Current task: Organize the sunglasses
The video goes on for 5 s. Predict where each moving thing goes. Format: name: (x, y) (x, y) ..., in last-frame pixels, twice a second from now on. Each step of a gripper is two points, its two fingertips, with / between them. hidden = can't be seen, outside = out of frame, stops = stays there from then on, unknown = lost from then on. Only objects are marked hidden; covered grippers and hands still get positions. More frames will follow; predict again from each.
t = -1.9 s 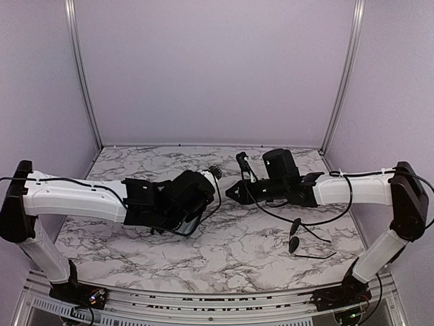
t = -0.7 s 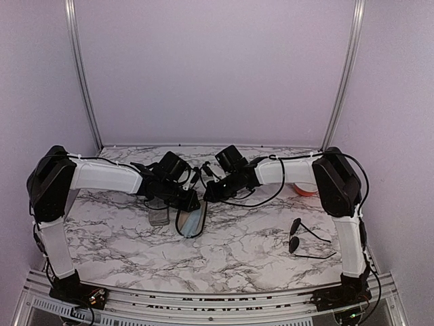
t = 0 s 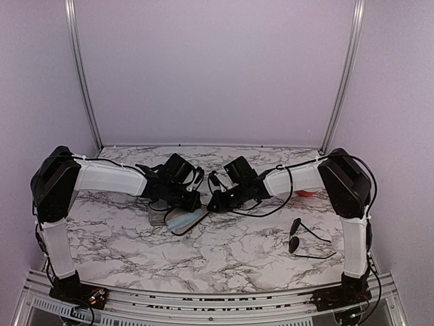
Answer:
robot's left gripper: (197, 205)/(200, 206) (196, 215)/(199, 217) (193, 218)/(196, 220) (198, 220)/(198, 220) (198, 220)/(198, 220) (198, 220)/(198, 220) (199, 220)/(199, 220) (199, 220)/(199, 220) (199, 220)/(199, 220) (201, 220)/(201, 220) (205, 218)/(205, 218)
robot's right gripper: (208, 209)/(210, 209) (207, 219)/(208, 219) (204, 219)/(204, 219) (208, 213)/(210, 213) (212, 212)/(215, 212) (210, 213)/(212, 213) (206, 213)/(207, 213) (209, 212)/(212, 212) (208, 216)/(211, 216) (208, 216)/(209, 216) (207, 218)/(208, 218)

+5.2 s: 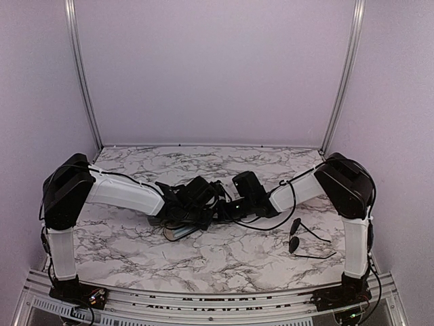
dark aviator sunglasses: (302, 239) (302, 239) (302, 239) (302, 239) (302, 239) (302, 239) (302, 239) (302, 239) (302, 237) (302, 237) (300, 229)
black glasses case with tan lining: (184, 225) (184, 227) (186, 226) (183, 222) (181, 218) stops
robot's left gripper: (204, 217)/(205, 217) (198, 219)/(203, 221) (196, 213)/(206, 218) (185, 222)/(189, 224) (172, 221)/(177, 222) (185, 205)/(192, 208) (198, 212)/(205, 215) (199, 217)/(205, 220) (200, 219)/(205, 222) stops
robot's right gripper: (207, 218)/(207, 218) (207, 218)/(207, 218) (207, 218)/(208, 218) (206, 211)/(208, 211) (206, 221)/(207, 221) (234, 193)/(240, 193) (288, 214)/(296, 213) (301, 224)/(306, 225) (295, 219)/(299, 220) (294, 223)/(298, 224) (294, 221)/(294, 221)

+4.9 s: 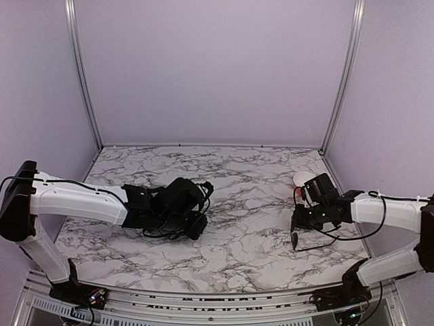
dark aviator sunglasses: (303, 234) (293, 215) (275, 203) (250, 212) (240, 220) (226, 218) (214, 211) (209, 200) (207, 190) (209, 186) (211, 182)
robot's left gripper: (201, 221)/(206, 224) (201, 219)/(206, 222) (210, 199)/(219, 217) (210, 194)/(211, 224) (202, 183)/(202, 202) (218, 186)/(221, 186) (237, 186)/(238, 184) (225, 179)/(224, 178) (217, 176)/(214, 176) (191, 166)/(193, 168) (179, 179)/(177, 189)
robot's right gripper: (294, 221)/(294, 221) (289, 207)/(289, 207) (262, 192)/(262, 192) (243, 206)/(243, 206) (239, 216)/(239, 216) (232, 210)/(232, 210) (207, 211)/(207, 211) (205, 201)/(205, 201) (209, 180)/(209, 180) (217, 167)/(217, 167) (219, 168)/(219, 168)

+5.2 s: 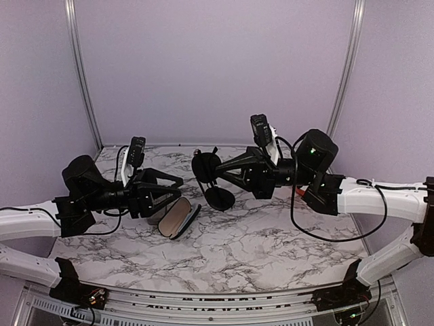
dark aviator sunglasses: (212, 180) (209, 182) (206, 185) (205, 184) (207, 183) (210, 183) (212, 180) (214, 183) (222, 189) (229, 183) (231, 195)
robot's left gripper: (182, 182)/(180, 193) (195, 183)/(194, 194) (199, 190)/(199, 196) (199, 191)/(198, 193) (198, 190)/(198, 190) (201, 189)/(201, 189) (204, 186)/(204, 186) (207, 190)/(207, 190) (215, 195)/(215, 195) (224, 189)/(224, 189) (224, 197)/(224, 197)
robot's right gripper: (216, 169)/(216, 169) (209, 174)/(209, 174) (206, 174)/(206, 174) (205, 175)/(205, 175) (219, 172)/(224, 162) (249, 196)/(254, 187) (233, 194)/(235, 187) (226, 185)/(220, 176) (211, 196)/(206, 179) (211, 204)/(210, 191) (219, 205)/(218, 200)

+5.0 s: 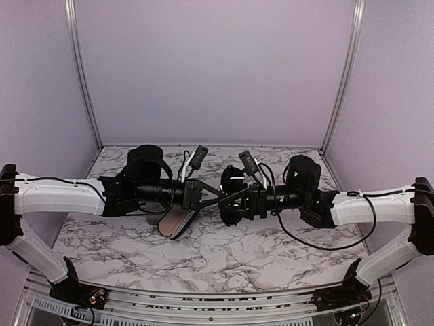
dark aviator sunglasses: (231, 196) (231, 197) (231, 216) (229, 219) (219, 214) (218, 206) (216, 198) (207, 189) (201, 192) (200, 189) (203, 188)
robot's left gripper: (224, 197)/(224, 197) (223, 200)/(224, 200) (221, 199)/(222, 199) (215, 198)/(217, 198) (200, 192)/(202, 191) (158, 174)/(166, 173) (176, 183)/(182, 183) (204, 187)/(206, 189) (208, 185)/(207, 186) stops
robot's right gripper: (219, 205)/(218, 200) (219, 200)/(218, 198) (216, 199)/(215, 199) (213, 198)/(212, 199) (202, 192)/(202, 193) (205, 188)/(205, 189) (201, 172)/(200, 173) (189, 162)/(188, 163) (183, 161)/(182, 162) stops

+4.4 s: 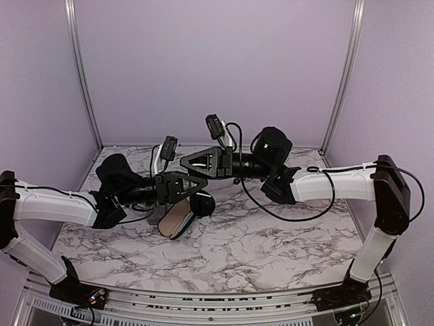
dark aviator sunglasses: (200, 190) (202, 188) (205, 186) (199, 181) (182, 191) (177, 208) (177, 214) (181, 219) (183, 221) stops
robot's left gripper: (207, 182)/(206, 183) (206, 183)/(206, 183) (208, 182)/(208, 182) (201, 179)/(202, 180) (182, 190)/(185, 191) (180, 209)/(182, 211) (180, 213)/(182, 215) (183, 220)/(185, 221) (184, 220)/(187, 221) (182, 217)/(185, 219) (182, 219)/(188, 222)
robot's right gripper: (182, 161)/(182, 162) (184, 161)/(184, 162) (193, 151)/(193, 153) (246, 124)/(255, 126) (250, 164)/(263, 163) (252, 167)/(265, 165) (252, 168)/(265, 167) (253, 168)/(267, 166) (254, 169)/(267, 167) stops

